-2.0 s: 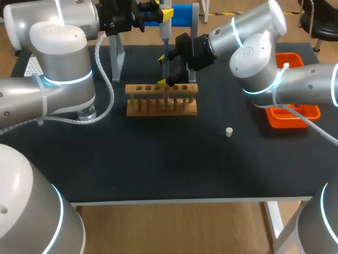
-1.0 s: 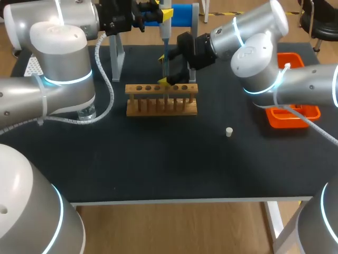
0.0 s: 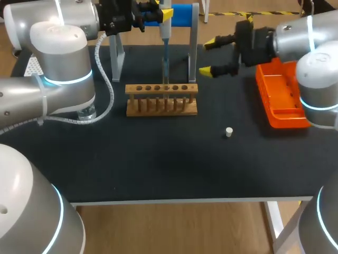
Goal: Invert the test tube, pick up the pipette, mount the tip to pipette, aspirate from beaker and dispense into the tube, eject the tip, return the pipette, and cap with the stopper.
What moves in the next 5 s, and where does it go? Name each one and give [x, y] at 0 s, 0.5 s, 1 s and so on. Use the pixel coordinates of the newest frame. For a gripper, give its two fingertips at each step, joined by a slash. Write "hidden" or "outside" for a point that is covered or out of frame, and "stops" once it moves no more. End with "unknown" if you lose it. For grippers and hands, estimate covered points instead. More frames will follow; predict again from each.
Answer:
robot's right gripper: [198, 71]/[202, 50] [213, 48]/[219, 25] [216, 47]/[222, 23] [209, 25]/[215, 2] [201, 8]/outside outside outside outside outside outside outside

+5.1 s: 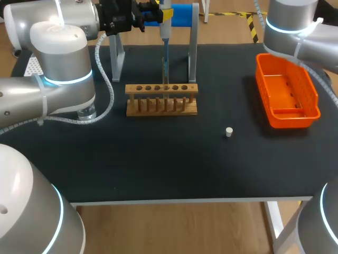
robot's right gripper: outside outside outside outside outside outside outside [210, 43]/[208, 22] [196, 68]/[194, 48] [178, 80]/[177, 61] [164, 87]/[165, 69]

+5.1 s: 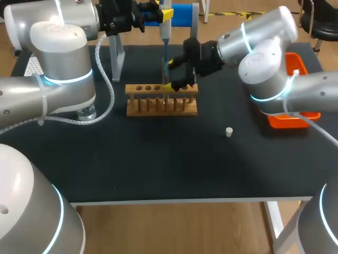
white and blue pipette: [166, 22] [166, 22] [166, 22] [166, 22] [166, 22] [166, 21] [167, 18] [167, 16] [167, 14] [168, 10] [168, 7]
robot's left gripper: [170, 6]/[173, 10] [170, 6]/[173, 10] [170, 6]/[173, 10] [170, 6]/[173, 10] [170, 6]/[173, 10] [171, 4]/[174, 9] [171, 1]/[174, 6] outside/[174, 3] outside/[174, 1] outside outside

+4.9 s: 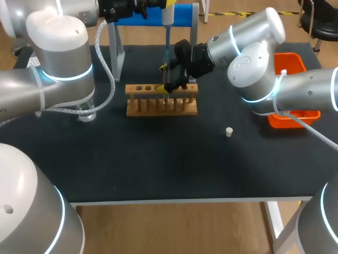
white and blue pipette: [168, 7] [167, 3] [159, 6] [151, 15] [146, 45] [154, 71] [156, 75] [157, 78] stops
robot's left gripper: outside outside outside outside [145, 24]/[150, 29] [158, 53]/[162, 58] [161, 62]/[164, 68] stops
robot's right gripper: [156, 90]/[159, 72] [156, 90]/[159, 72] [156, 90]/[159, 72] [156, 90]/[159, 72] [156, 90]/[159, 72] [156, 90]/[159, 72] [156, 90]/[159, 72] [156, 90]/[159, 72] [156, 90]/[159, 72] [158, 89]/[161, 71] [178, 94]/[182, 74]

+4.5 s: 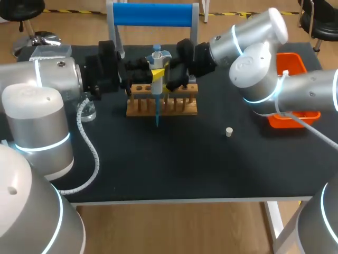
robot's right gripper: [158, 89]/[161, 71] [178, 94]/[182, 74] [194, 99]/[193, 75] [191, 95]/[186, 73] [175, 92]/[170, 71] [163, 93]/[161, 72] [157, 90]/[157, 72] [153, 85]/[152, 73] [149, 84]/[148, 72] [146, 82]/[145, 73] [145, 82]/[145, 76]

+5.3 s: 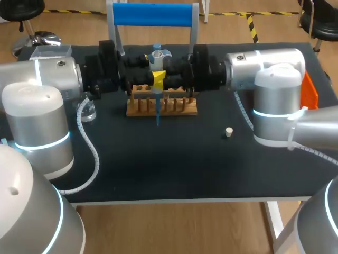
white and blue pipette: [157, 80] [173, 79] [202, 74] [234, 63] [238, 63] [238, 63] [269, 51] [298, 41] [304, 40] [310, 42] [312, 44]
robot's right gripper: [146, 82]/[146, 76] [162, 81]/[161, 75] [192, 75]/[191, 69] [226, 63]/[224, 58] [229, 64]/[228, 59] [230, 63]/[229, 57] [261, 48]/[259, 43] [291, 38]/[289, 33] [298, 37]/[295, 32] [305, 41]/[302, 36] [307, 42]/[304, 37]

